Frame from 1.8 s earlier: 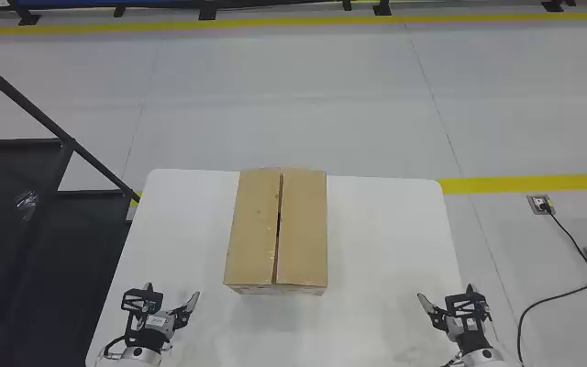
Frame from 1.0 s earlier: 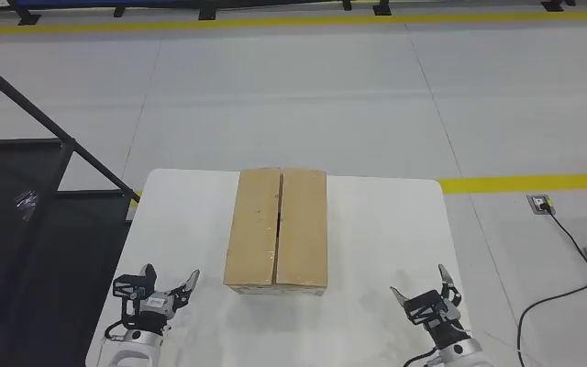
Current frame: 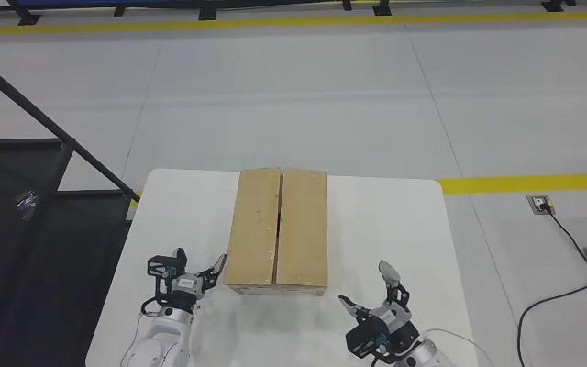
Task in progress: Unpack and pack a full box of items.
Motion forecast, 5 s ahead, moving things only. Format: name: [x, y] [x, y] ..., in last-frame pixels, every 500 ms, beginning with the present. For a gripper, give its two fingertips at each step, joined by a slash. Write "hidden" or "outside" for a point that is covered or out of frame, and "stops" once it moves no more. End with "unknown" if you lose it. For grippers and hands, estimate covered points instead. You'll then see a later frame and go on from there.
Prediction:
cardboard box: [278, 232] [289, 236] [300, 235] [305, 236] [305, 235] [306, 235] [307, 234] [313, 234] stops
robot's left gripper: [175, 251]/[226, 256] [203, 253]/[252, 270] [233, 258]/[280, 284] [236, 262]/[283, 294] [131, 260]/[183, 254] [128, 261]/[179, 254] [128, 261]/[179, 254] [128, 261]/[179, 254] [128, 261]/[179, 254] [158, 224]/[206, 225] [200, 211]/[245, 223]
robot's right gripper: [337, 300]/[386, 260] [333, 302]/[379, 261] [340, 303]/[391, 265] [355, 298]/[415, 267] [287, 310]/[330, 271] [277, 307]/[294, 272] [307, 305]/[335, 269] [338, 300]/[377, 266] [357, 289]/[414, 261] [354, 267]/[408, 242] [372, 252]/[415, 240]

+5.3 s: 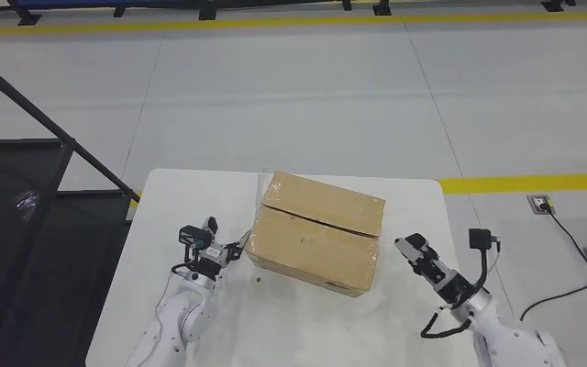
cardboard box: [316, 234] [320, 236] [320, 236] [313, 242] [311, 243] [312, 244] [317, 248] [320, 251] [320, 251] [320, 253] [319, 257]
robot's left gripper: [208, 218]/[253, 232] [212, 228]/[256, 246] [210, 239]/[254, 260] [191, 231]/[235, 245] [180, 221]/[226, 229] [201, 221]/[246, 233] [212, 233]/[255, 252] [216, 242]/[259, 267] [190, 233]/[232, 247] [195, 227]/[237, 243] [214, 248]/[251, 288]
robot's right gripper: [397, 241]/[407, 240] [391, 243]/[407, 240] [378, 235]/[395, 236] [374, 254]/[377, 240] [379, 295]/[374, 260] [398, 279]/[396, 258] [400, 261]/[404, 256] [404, 243]/[412, 243] [385, 258]/[387, 252] [390, 297]/[376, 270] outside/[363, 317]

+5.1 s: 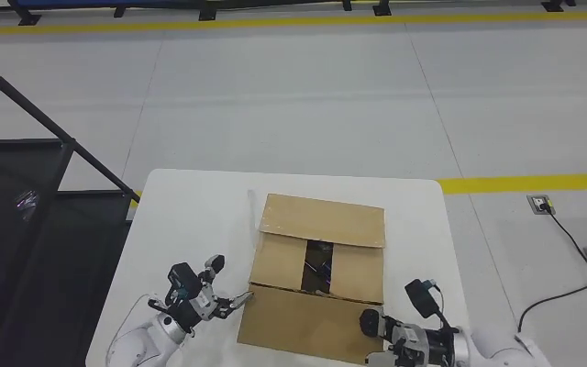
robot's left gripper: [217, 253]/[254, 296] [225, 259]/[259, 303] [225, 259]/[259, 303] [225, 259]/[259, 303] [225, 259]/[259, 303] [225, 259]/[259, 303] [180, 238]/[224, 261] [187, 232]/[233, 252] [221, 207]/[260, 233] [211, 200]/[253, 221] [180, 212]/[229, 229]
robot's right gripper: [369, 364]/[362, 317] [376, 299]/[356, 283] [362, 248]/[354, 262] [363, 199]/[360, 218] [355, 155]/[367, 179] [353, 155]/[361, 177] [342, 205]/[342, 210] [354, 234]/[350, 233] [377, 247]/[368, 241] [378, 245]/[369, 240] [375, 238]/[365, 236]

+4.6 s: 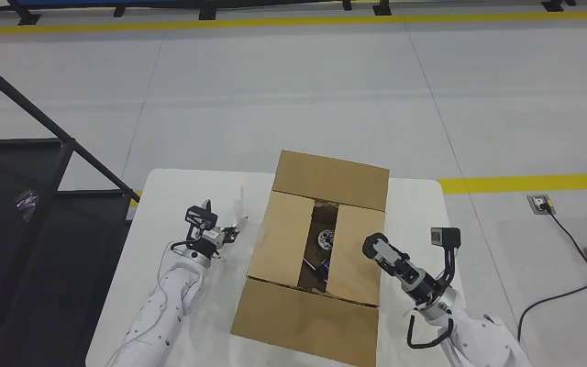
robot's left gripper: [204, 200]/[248, 219] [178, 216]/[227, 234] [190, 225]/[234, 248] [167, 236]/[217, 261] [173, 245]/[222, 269] [202, 241]/[247, 272] [213, 247]/[256, 283] [176, 255]/[223, 282] [121, 267]/[174, 282] [122, 250]/[188, 274] [240, 228]/[290, 283]
robot's right gripper: [377, 243]/[368, 239] [374, 237]/[364, 235] [370, 236]/[362, 235] [314, 236]/[327, 240] [286, 221]/[304, 234] [268, 224]/[279, 233] [240, 231]/[259, 233] [224, 226]/[249, 228] [205, 239]/[238, 235] [228, 249]/[248, 231] [411, 278]/[392, 244]

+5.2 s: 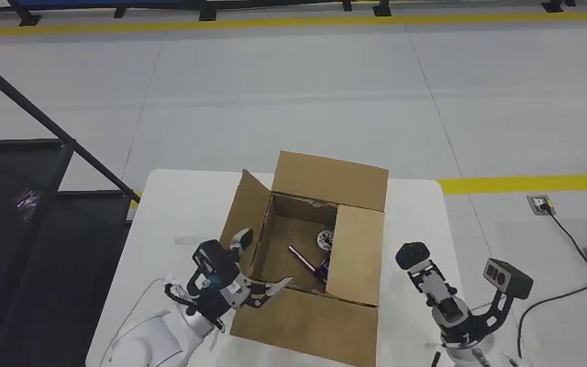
robot's left gripper: [246, 226]/[294, 280] [281, 228]/[323, 269] [312, 243]/[346, 263] [331, 248]/[359, 259] [343, 240]/[367, 255] [371, 237]/[401, 261] [393, 250]/[432, 273] [403, 219]/[441, 243] [312, 183]/[341, 219] [175, 198]/[185, 231] [160, 191]/[164, 204]
robot's right gripper: [430, 277]/[405, 245] [457, 263]/[423, 235] [496, 268]/[454, 241] [506, 276]/[462, 248] [500, 273]/[456, 244] [581, 298]/[519, 258] outside/[562, 283] outside/[568, 269] [475, 240]/[475, 209] [320, 229]/[362, 202] [286, 250]/[330, 220]

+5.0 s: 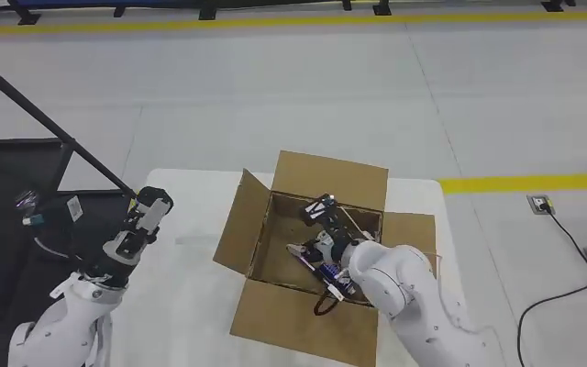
round metal disc: hidden [327, 239] [326, 239] [365, 235] [404, 230] [444, 226] [442, 226] [440, 226] hidden hidden hidden
robot's left gripper: [160, 191]/[164, 204] [153, 197]/[153, 206] [153, 197]/[153, 206] [153, 197]/[153, 206] [153, 197]/[153, 206] [153, 197]/[153, 206] [153, 197]/[153, 206] [153, 197]/[153, 206] [166, 211]/[188, 219] [188, 216]/[218, 223] [219, 213]/[260, 204]
robot's right gripper: [286, 250]/[330, 220] [301, 247]/[343, 227] [313, 245]/[338, 233] [318, 231]/[336, 222] [443, 203]/[466, 208] [429, 224]/[449, 227] [418, 233]/[437, 235] [407, 233]/[451, 236] [440, 198]/[491, 217] [447, 188]/[495, 212] [436, 195]/[484, 213]

